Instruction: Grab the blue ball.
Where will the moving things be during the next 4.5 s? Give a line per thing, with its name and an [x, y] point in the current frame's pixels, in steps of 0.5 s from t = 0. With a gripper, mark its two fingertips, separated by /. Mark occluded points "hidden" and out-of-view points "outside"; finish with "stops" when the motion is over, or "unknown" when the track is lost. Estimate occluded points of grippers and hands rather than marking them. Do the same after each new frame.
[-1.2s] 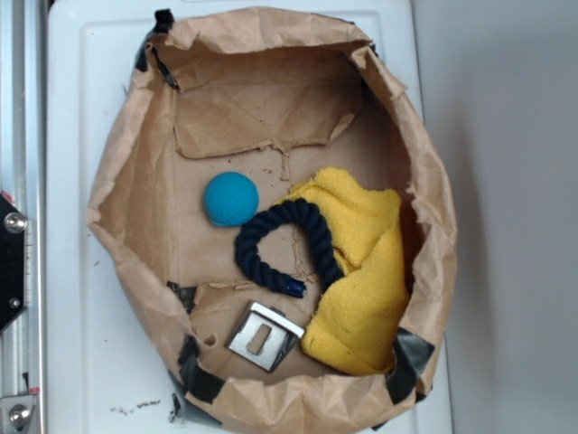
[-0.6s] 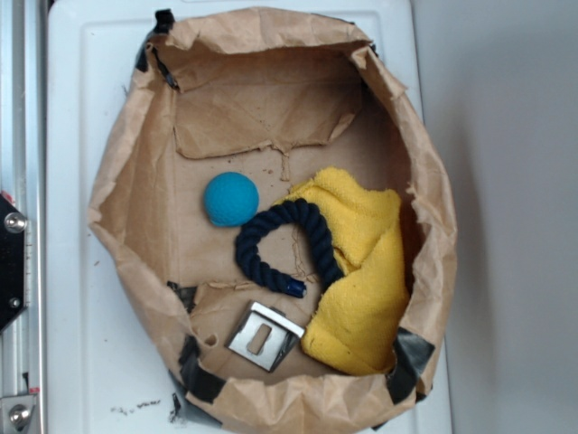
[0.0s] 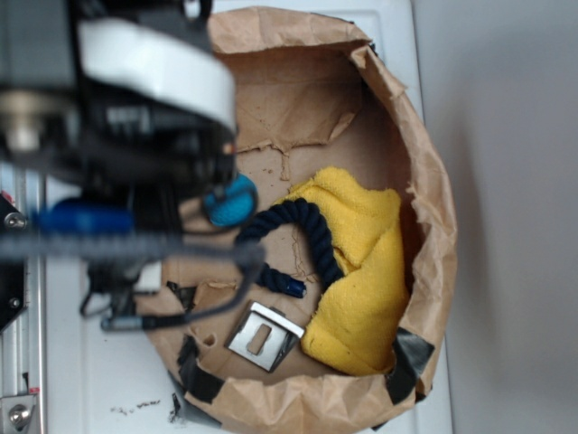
black robot gripper: [147, 274]/[219, 170] [166, 209]/[247, 114] [173, 199]/[258, 113] [178, 206]/[257, 126] [187, 216]/[256, 145] [195, 227]/[256, 163] [211, 241]/[269, 180] [230, 244]/[284, 185] [248, 236]/[299, 180] [257, 226]/[307, 174]

